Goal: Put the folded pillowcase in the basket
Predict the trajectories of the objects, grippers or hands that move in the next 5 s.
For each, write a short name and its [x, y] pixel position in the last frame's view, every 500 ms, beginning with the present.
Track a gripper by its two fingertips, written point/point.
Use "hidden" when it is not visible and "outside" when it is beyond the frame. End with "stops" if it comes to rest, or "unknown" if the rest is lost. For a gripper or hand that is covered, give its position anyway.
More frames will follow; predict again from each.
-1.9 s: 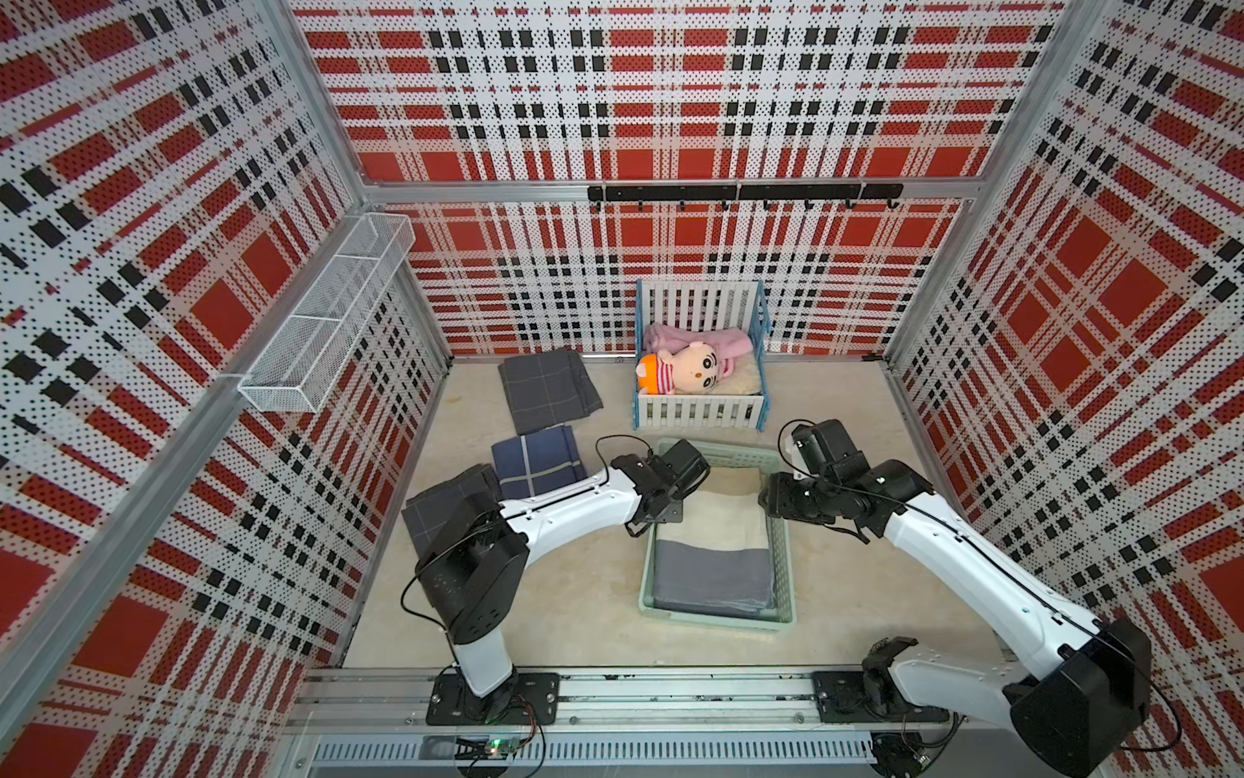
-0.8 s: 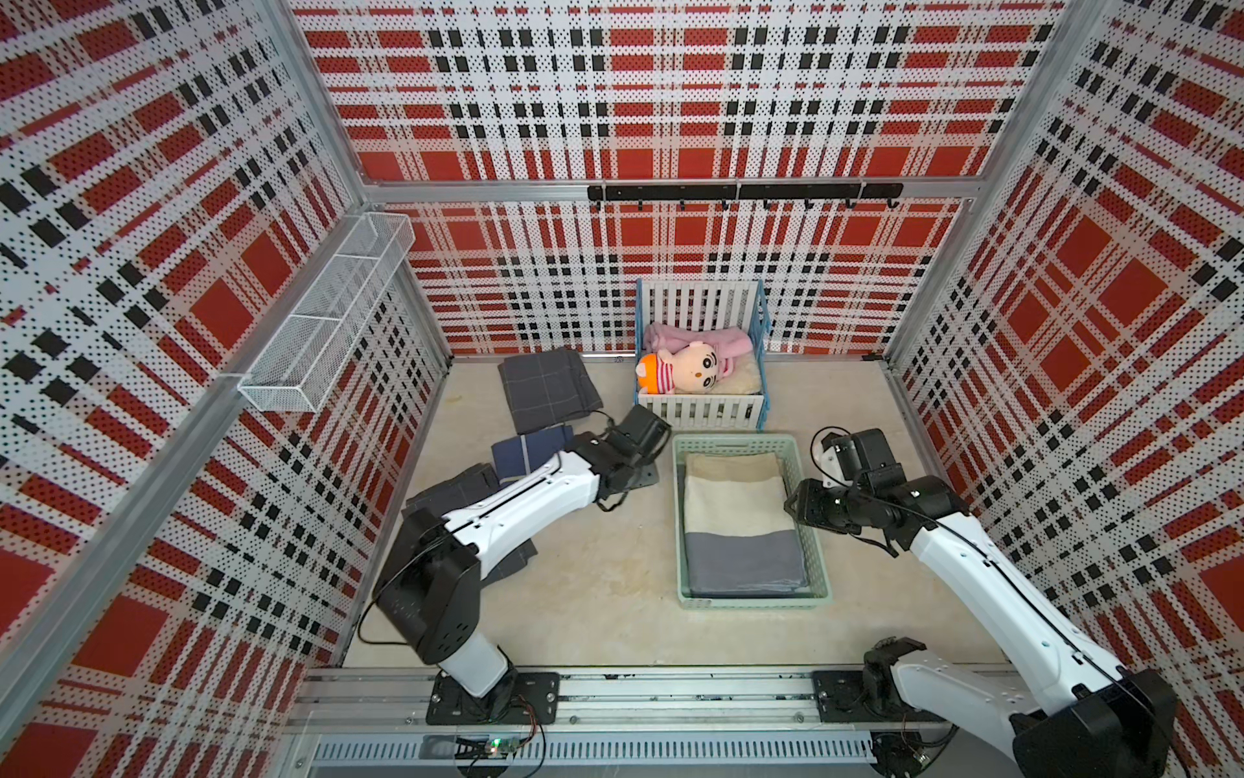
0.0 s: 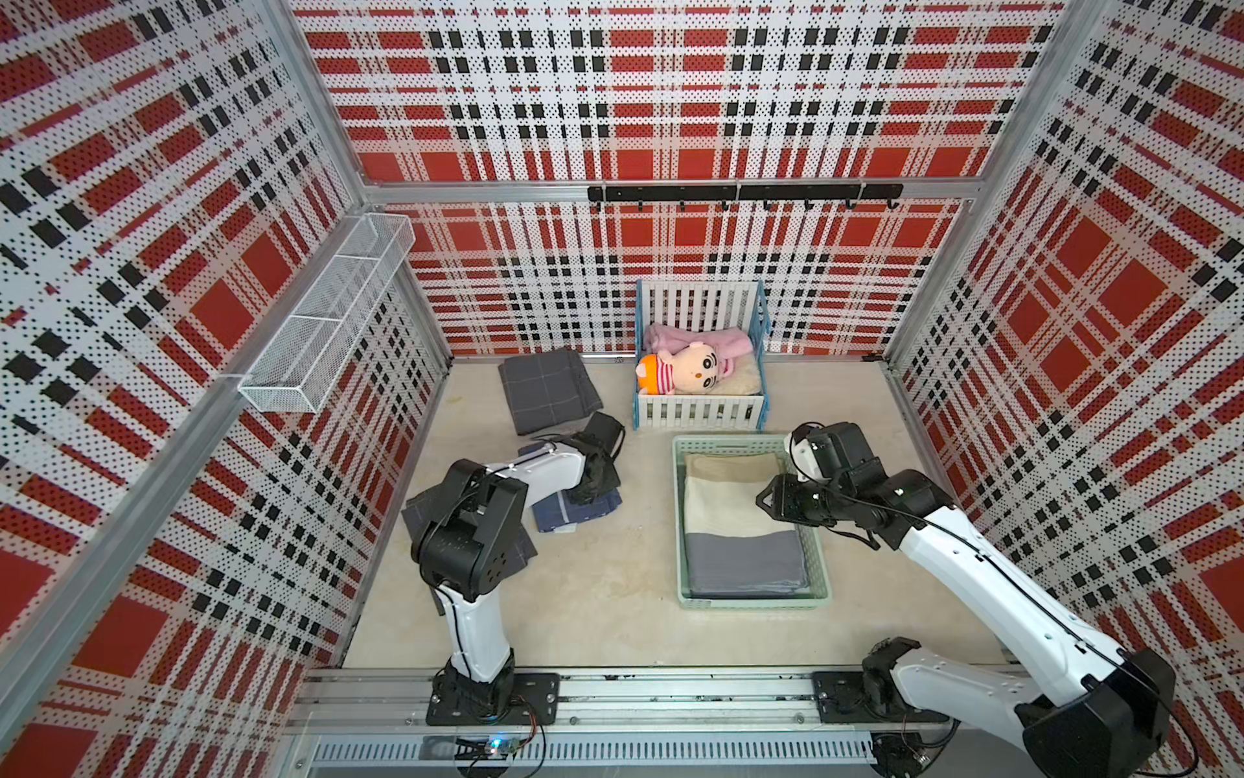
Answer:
navy striped pillowcase: [568, 484] [624, 502] [603, 497] [593, 494] [593, 494] [593, 494] [596, 494] [610, 489] [629, 474] [679, 472] [722, 489]
robot's left gripper: [594, 493]/[602, 489] [642, 513]/[650, 509] [609, 509]/[617, 504] [553, 442]/[570, 429] [540, 457]/[558, 444] [557, 459]/[564, 454] [573, 462]/[573, 461] [578, 445]/[578, 445] [610, 429]/[610, 429] [675, 419]/[675, 418] [701, 441]/[701, 441]
robot's right gripper: [758, 500]/[772, 503] [737, 486]/[749, 488] [695, 483]/[708, 483] [623, 495]/[645, 492] [609, 511]/[636, 511] [614, 529]/[638, 531] [623, 529]/[624, 529] [639, 509]/[640, 509] [648, 486]/[649, 486] [696, 489]/[696, 489] [762, 534]/[763, 534]

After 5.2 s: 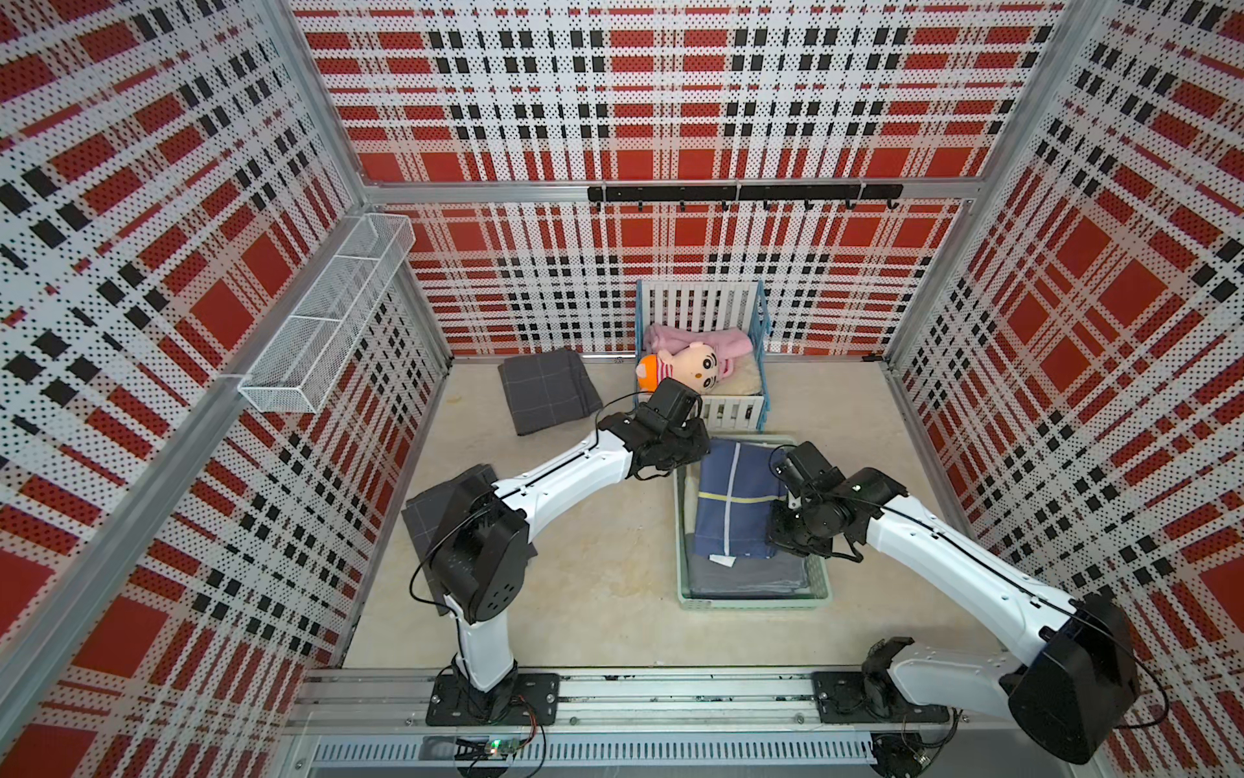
dark grey checked pillowcase: [466, 535] [466, 535] [466, 535] [466, 535] [466, 535] [466, 535] [466, 535] [474, 532] [518, 517] [570, 500] [577, 500]
robot's left gripper: [702, 447]/[703, 447] [698, 468]/[699, 468] [685, 473]/[705, 466] [586, 464]/[605, 454] [519, 486]/[533, 470] [511, 515]/[523, 499] [481, 525]/[491, 507] [497, 531]/[507, 516] [536, 511]/[547, 499] [586, 505]/[598, 494] [592, 508]/[606, 494]
robot's right gripper: [772, 542]/[773, 542] [774, 550]/[774, 550] [773, 530]/[794, 535] [771, 496]/[794, 501] [724, 484]/[748, 487] [719, 487]/[742, 489] [707, 479]/[730, 481] [704, 476]/[727, 477] [702, 469]/[726, 471] [702, 469]/[726, 471] [690, 458]/[716, 459]

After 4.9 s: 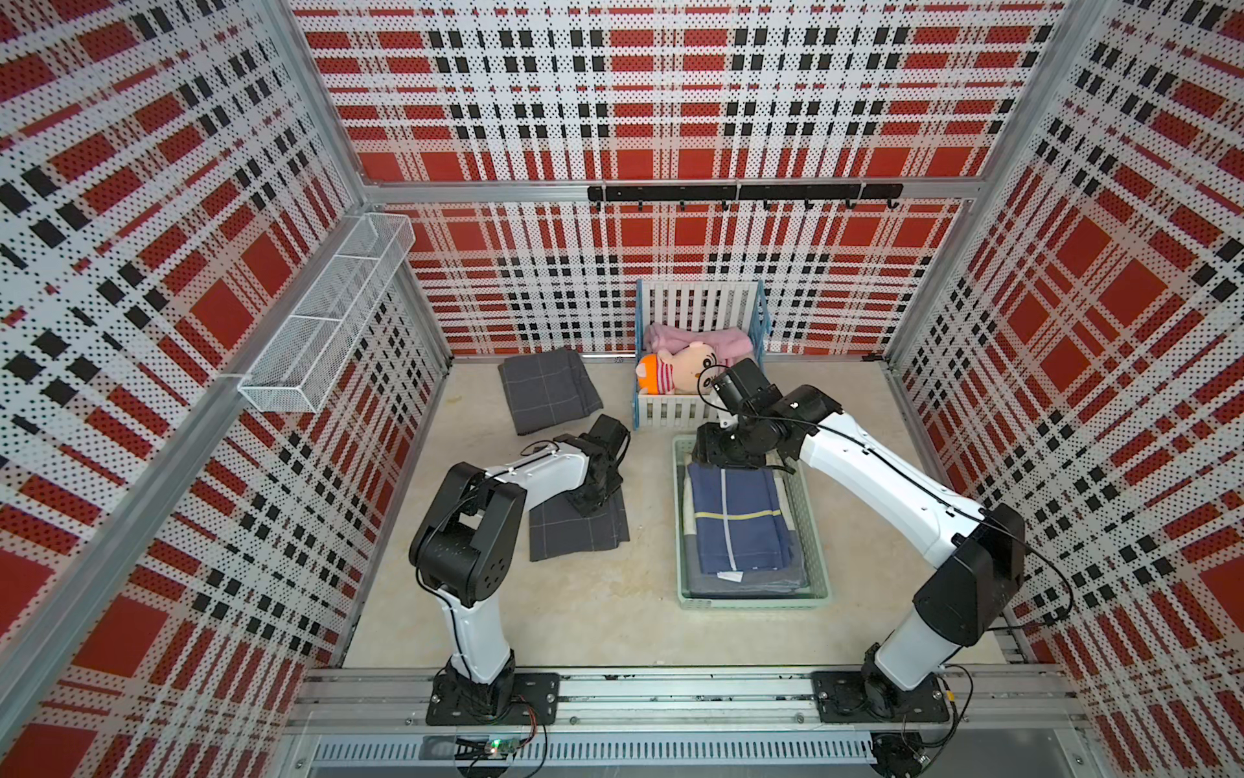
dark grey checked pillowcase: [577, 500] [577, 500] [577, 500] [577, 500] [578, 499] [590, 482] [635, 455] [722, 485] [741, 517] [743, 527] [743, 527]
robot's left gripper: [592, 507]/[605, 494] [586, 480]/[603, 466] [505, 464]/[523, 450] [519, 467]/[535, 457] [535, 466]/[536, 466] [543, 462]/[544, 461] [613, 402]/[615, 401] [704, 433]/[706, 433] [697, 476]/[699, 475] [690, 477]/[710, 472] [643, 418]/[664, 409]
robot's right gripper: [693, 458]/[719, 459] [668, 459]/[695, 458] [599, 496]/[630, 491] [605, 523]/[636, 520] [607, 541]/[623, 540] [616, 517]/[617, 517] [663, 484]/[664, 484] [774, 535]/[776, 536] [795, 557]/[797, 558] [781, 560]/[803, 569] [781, 527]/[812, 538]

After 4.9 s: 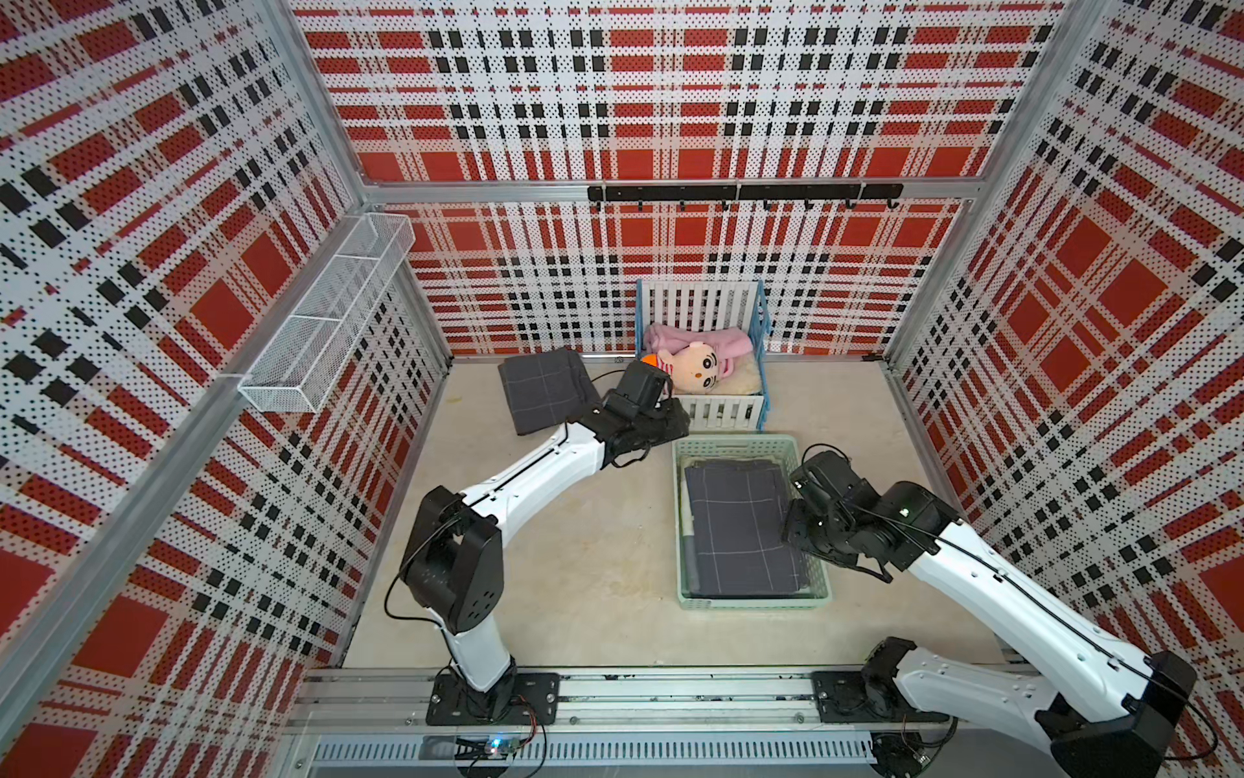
dark grey checked pillowcase: [548, 389] [548, 389] [548, 389] [551, 414] [558, 481] [560, 494] [563, 494] [566, 498] stops
robot's left gripper: [665, 427]/[688, 420] [584, 373]/[600, 363] [534, 408]/[543, 397] [547, 439]/[555, 428] [550, 524]/[562, 513] [530, 496]/[542, 486] [614, 500]/[625, 492] [616, 535]/[629, 527] [570, 449]/[584, 437] [493, 472]/[509, 458] [505, 488]/[518, 478]
robot's right gripper: [783, 528]/[814, 540] [746, 494]/[775, 499] [736, 477]/[764, 481] [725, 468]/[753, 472] [711, 454]/[738, 457] [650, 464]/[677, 462] [643, 459]/[670, 457] [651, 469]/[679, 466] [632, 463]/[662, 458] [597, 512]/[630, 501] [598, 527]/[628, 519]

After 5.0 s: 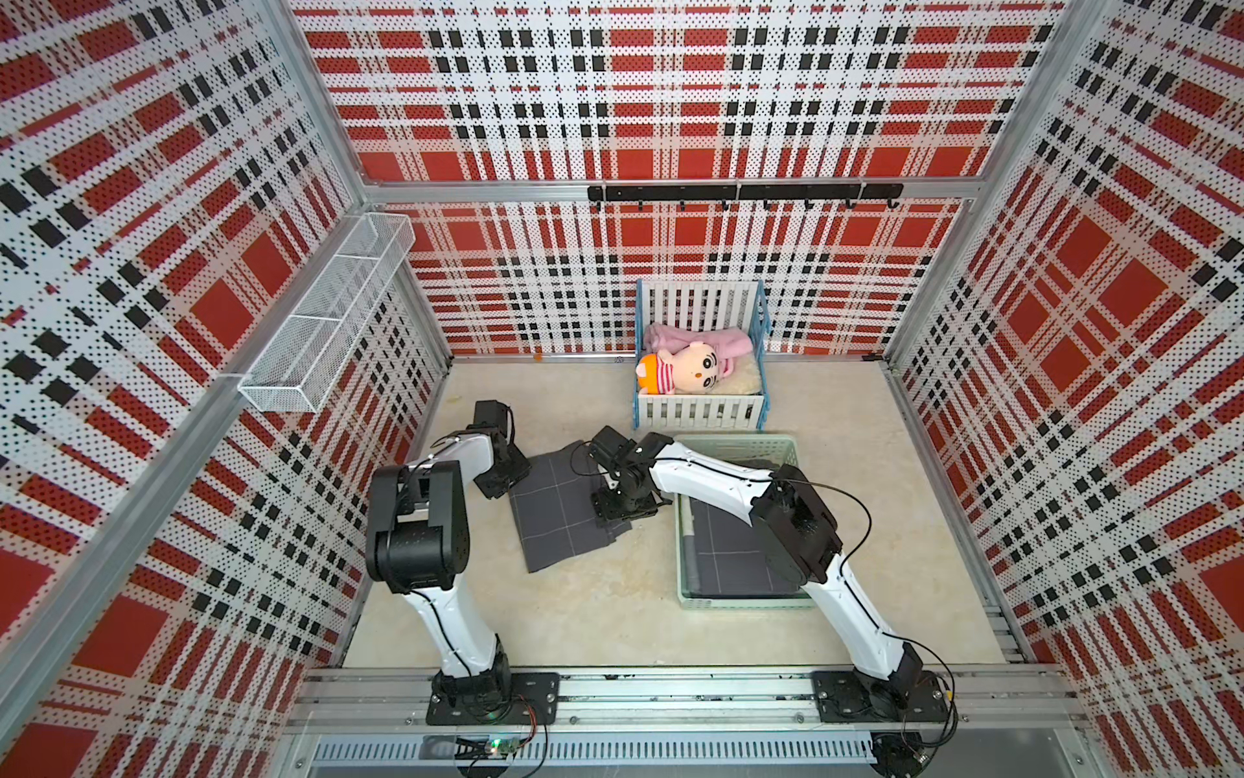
light green basket: [748, 521] [748, 521] [748, 521] [748, 521] [748, 521] [748, 521] [748, 521] [748, 521] [748, 521] [743, 521] [715, 521]
beige and grey pillowcase: [743, 525] [743, 525] [743, 525] [743, 525] [743, 525] [743, 525] [743, 525] [743, 525] [743, 525] [738, 525] [712, 525]
dark grey checked pillowcase: [566, 506] [571, 504] [589, 463] [700, 475] [743, 510] [744, 523] [744, 523] [744, 523] [744, 523] [740, 523] [716, 523]
robot's left gripper: [505, 488]/[518, 478] [524, 469]/[525, 468] [559, 419]/[560, 418] [668, 422]/[669, 421] [709, 459]/[710, 458] [699, 476]/[703, 474] [679, 449]/[725, 434] [505, 378]/[557, 351] [572, 459]/[606, 444] [672, 492]/[696, 486] [671, 503]/[677, 502]
robot's right gripper: [598, 527]/[628, 519] [611, 522]/[611, 522] [626, 485]/[626, 485] [736, 511]/[737, 511] [794, 535]/[795, 536] [793, 553]/[809, 559] [785, 498]/[822, 511] [817, 412]/[876, 428] [812, 465]/[838, 474] [787, 503]/[813, 511] [775, 517]/[792, 523]

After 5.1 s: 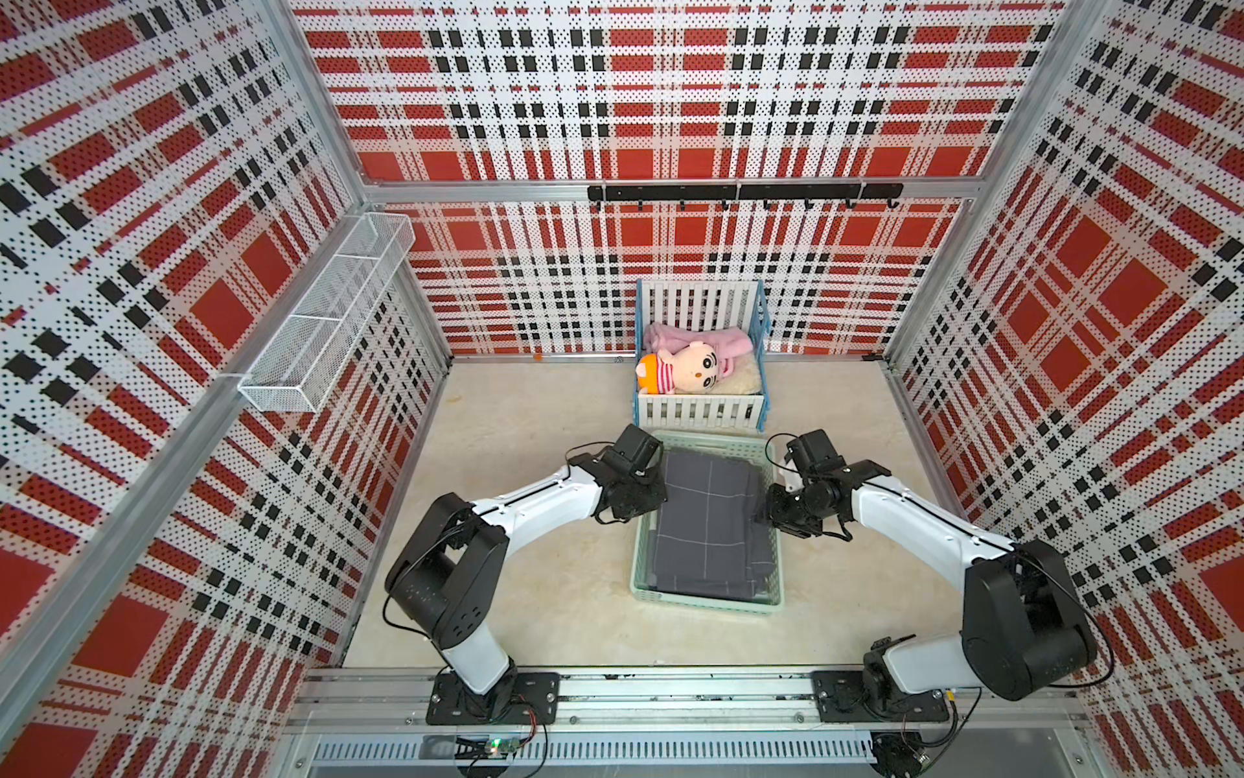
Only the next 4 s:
robot's left gripper: [654, 500]/[658, 499] [626, 484]/[629, 482] [640, 485]/[641, 484] [624, 490]/[639, 484] [540, 436]/[590, 417] [463, 462]/[503, 434] [464, 465]/[506, 442] [452, 482]/[500, 462] [480, 465]/[529, 455]
robot's right gripper: [757, 520]/[773, 526] [736, 501]/[752, 507] [740, 494]/[758, 500] [735, 480]/[768, 488] [806, 435]/[860, 448] [842, 453]/[896, 463] [802, 458]/[846, 454] stops

